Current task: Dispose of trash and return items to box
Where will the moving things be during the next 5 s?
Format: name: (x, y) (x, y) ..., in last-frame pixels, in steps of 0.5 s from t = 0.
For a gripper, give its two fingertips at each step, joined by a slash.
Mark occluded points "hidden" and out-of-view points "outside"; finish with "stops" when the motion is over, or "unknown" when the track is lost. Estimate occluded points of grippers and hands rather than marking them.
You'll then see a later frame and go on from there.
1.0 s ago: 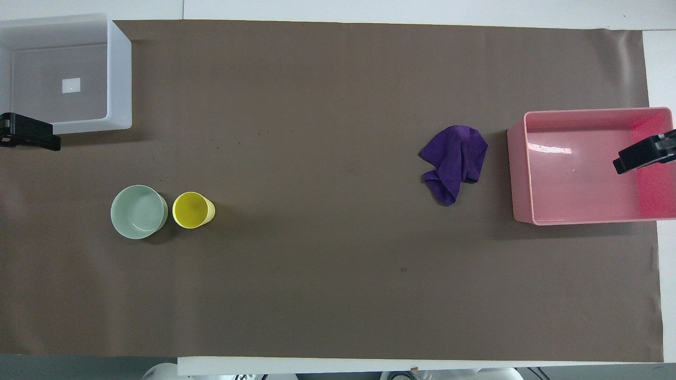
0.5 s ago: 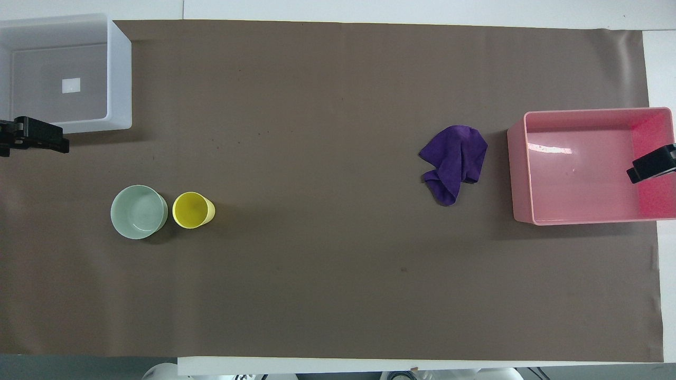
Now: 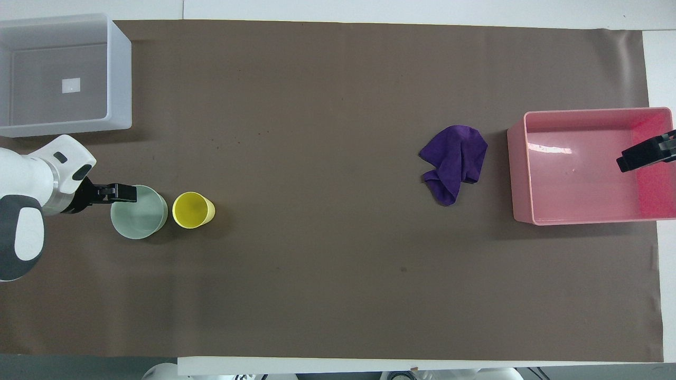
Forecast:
pale green bowl: (139, 212) (139, 212) (130, 193) (75, 142) (59, 81) (75, 79) stops
yellow cup: (193, 210) (193, 210) (193, 210) (193, 210) (193, 210) (193, 210) (193, 210) (193, 210) (193, 210) (187, 201) (88, 129)
purple cloth: (454, 161) (454, 161) (454, 161) (454, 162) (457, 160) (468, 148) (527, 139) (611, 151) (589, 153) (572, 155) (572, 157)
robot's left gripper: (131, 195)/(90, 198) (132, 200)/(110, 203) (116, 203)/(114, 203) (39, 145)/(37, 146) (44, 84)/(42, 84) (61, 81)/(52, 85) (40, 80)/outside (169, 185)/(124, 190) (189, 213)/(152, 217) (176, 202)/(173, 202) (77, 136)/(76, 137)
robot's right gripper: (671, 151)/(622, 164) (591, 136)/(549, 146) (531, 133)/(495, 143) (483, 145)/(453, 153) (468, 155)/(453, 158) (466, 146)/(462, 147) (537, 130)/(531, 131) (628, 144)/(623, 145) (606, 149)/(601, 150) (622, 141)/(600, 143) (632, 128)/(594, 133)

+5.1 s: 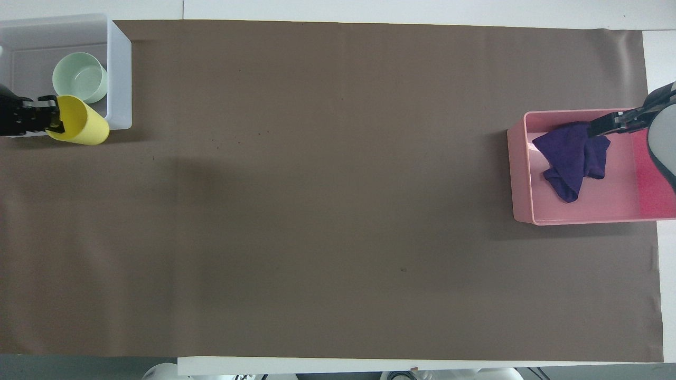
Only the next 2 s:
yellow cup: (77, 121) (29, 73) (63, 77) stops
robot's left gripper: (57, 127)/(56, 127) (3, 78)/(2, 79) (44, 71)/(28, 76) (49, 73)/(7, 86) (49, 162)/outside
robot's right gripper: (629, 128)/(591, 133) (603, 141)/(562, 147) (632, 159)/(585, 166) (648, 161)/(596, 170) (644, 168)/(588, 178)

